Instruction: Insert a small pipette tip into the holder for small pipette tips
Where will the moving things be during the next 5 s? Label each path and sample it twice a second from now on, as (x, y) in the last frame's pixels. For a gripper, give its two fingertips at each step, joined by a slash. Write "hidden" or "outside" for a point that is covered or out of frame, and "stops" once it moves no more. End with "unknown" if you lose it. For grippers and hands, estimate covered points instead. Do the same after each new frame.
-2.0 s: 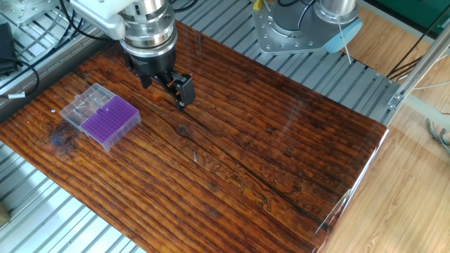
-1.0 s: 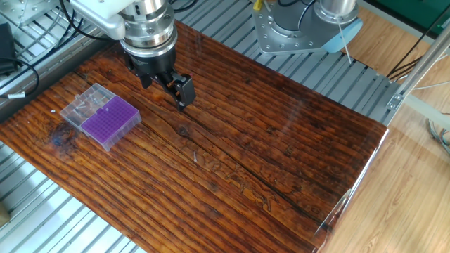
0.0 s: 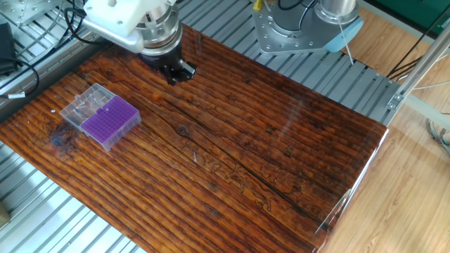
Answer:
gripper: (173, 81)/(173, 81) (170, 89)/(170, 89) (181, 112)/(181, 111) (186, 123)/(186, 123) (189, 125)/(188, 125) (190, 125)/(189, 125) (197, 118)/(197, 118) (202, 113)/(202, 113) (203, 110)/(202, 110) (200, 91)/(200, 90) (181, 71)/(180, 71)

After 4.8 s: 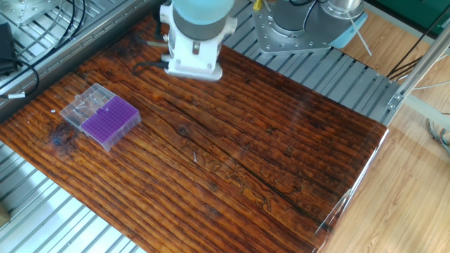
gripper: (190, 75)/(190, 75) (178, 80)/(178, 80) (187, 103)/(187, 103) (194, 132)/(194, 132) (185, 135)/(184, 135) (187, 142)/(181, 143) (197, 145)/(192, 145) (197, 149)/(190, 149) (200, 148)/(188, 148) (203, 151)/(190, 152) (203, 143)/(190, 144)

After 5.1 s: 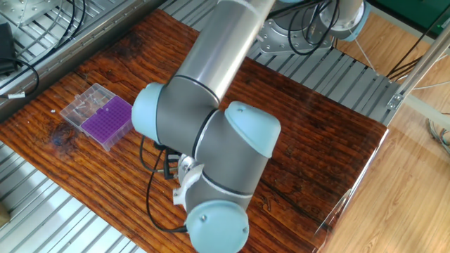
gripper: (201, 140)/(189, 142) (202, 153)/(191, 155) (205, 153)/(191, 155) (197, 150)/(183, 152) (196, 151)/(182, 153) (200, 156)/(187, 158) (202, 154)/(189, 156) (201, 152)/(188, 153) (199, 153)/(186, 154) (201, 156)/(188, 157) (201, 157)/(190, 158)

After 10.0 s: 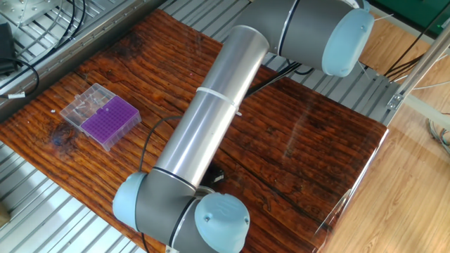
gripper: (200, 154)/(191, 155) (200, 154)/(193, 155) (199, 154)/(195, 154) (200, 153)/(197, 153) (199, 151)/(197, 151) (195, 147)/(195, 147) (181, 146)/(180, 146) (166, 146)/(166, 146) (176, 149)/(176, 149) (184, 168)/(184, 168) (178, 172)/(178, 172)

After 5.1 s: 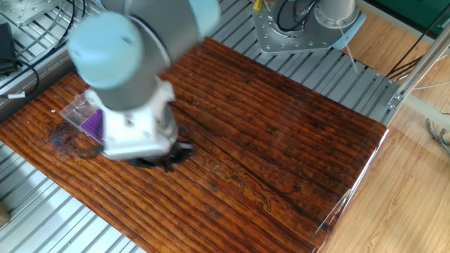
small clear pipette tip: hidden (148, 156) (151, 158) (150, 167) (149, 163) (140, 151) (137, 146) (137, 142) (142, 144) (127, 140) (108, 135)
gripper: (172, 169)/(171, 169) (152, 158)/(151, 158) (155, 158)/(155, 159) (152, 167)/(152, 167) (152, 164)/(152, 164) (143, 151)/(142, 151) (139, 146)/(139, 146) (138, 141)/(138, 141) (142, 140)/(142, 140) (141, 147)/(141, 147) (114, 137)/(114, 137)

